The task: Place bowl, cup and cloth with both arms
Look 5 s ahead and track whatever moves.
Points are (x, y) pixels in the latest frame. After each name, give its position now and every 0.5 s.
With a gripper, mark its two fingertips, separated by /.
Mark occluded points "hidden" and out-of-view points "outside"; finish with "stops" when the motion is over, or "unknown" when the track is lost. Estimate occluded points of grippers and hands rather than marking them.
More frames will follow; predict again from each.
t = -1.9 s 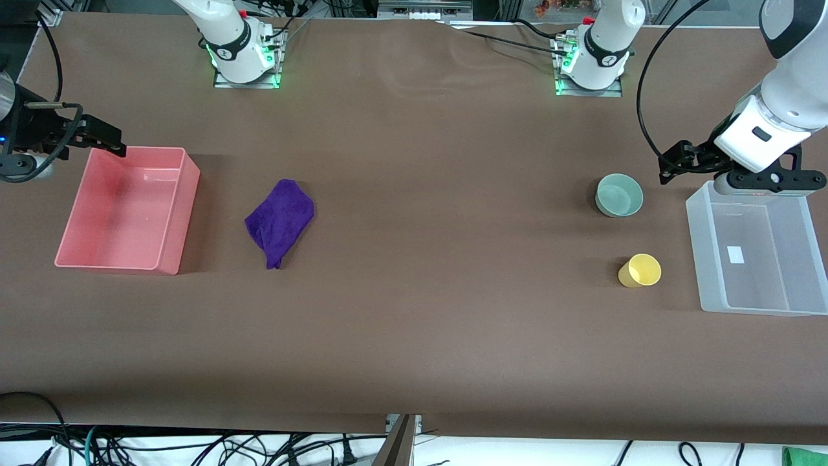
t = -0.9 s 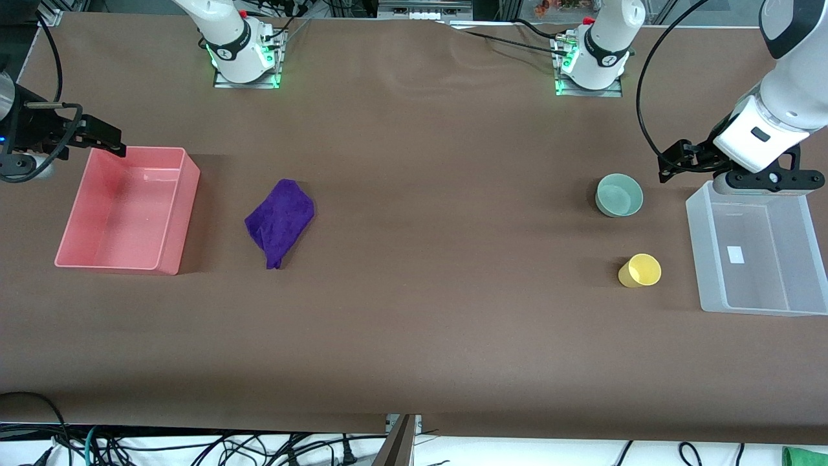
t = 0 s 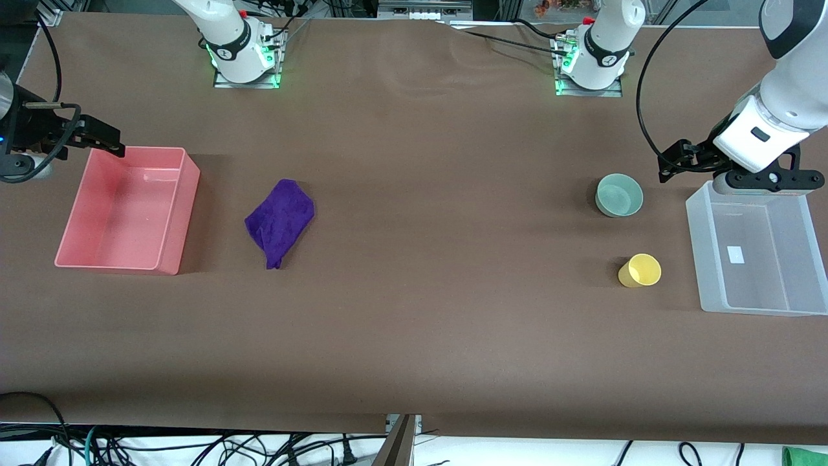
purple cloth: (279, 221) (279, 221) (279, 221) (279, 221) (280, 221) (281, 221) (269, 219) (192, 213) (116, 182) (135, 195) (146, 203)
green bowl: (620, 195) (620, 195) (620, 195) (620, 195) (620, 195) (620, 195) (620, 195) (628, 195) (716, 200) (729, 223) (737, 237)
robot's left gripper: (663, 178)/(712, 178) (663, 178)/(712, 178) (661, 173)/(709, 174) (657, 175)/(699, 184) (638, 191)/(673, 206) (624, 194)/(653, 210) (623, 202)/(634, 209) (641, 209)/(642, 209) (745, 214)/(747, 214) (764, 240)/(766, 241) (756, 247)/(770, 255)
robot's right gripper: (70, 153)/(122, 150) (66, 159)/(117, 157) (97, 183)/(143, 182) (205, 226)/(242, 227) (254, 235)/(287, 239) (272, 237)/(291, 239) (276, 235)/(278, 235) (183, 211)/(185, 210) (98, 176)/(100, 176) (115, 183)/(118, 183) (84, 191)/(115, 188)

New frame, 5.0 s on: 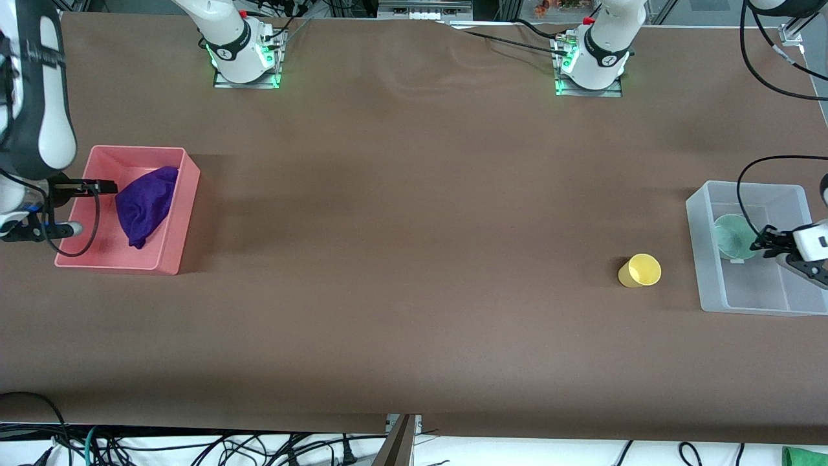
yellow cup: (640, 271) (640, 271) (640, 271) (639, 271) (674, 256) (718, 238) (753, 220) (748, 216) (741, 225) (736, 230) (736, 230)
robot's left gripper: (753, 247)/(765, 253) (735, 242)/(772, 258) (635, 267)/(668, 278) (642, 267)/(673, 279) (648, 272)/(654, 274) (692, 266)/(693, 267) (773, 224)/(774, 225) (759, 218)/(760, 218) (756, 221)/(771, 230) (730, 222)/(770, 244) (669, 207)/(717, 223)
robot's right gripper: (87, 191)/(116, 189) (86, 175)/(134, 162) (93, 165)/(141, 153) (60, 169)/(111, 160) (61, 170)/(115, 162) stops

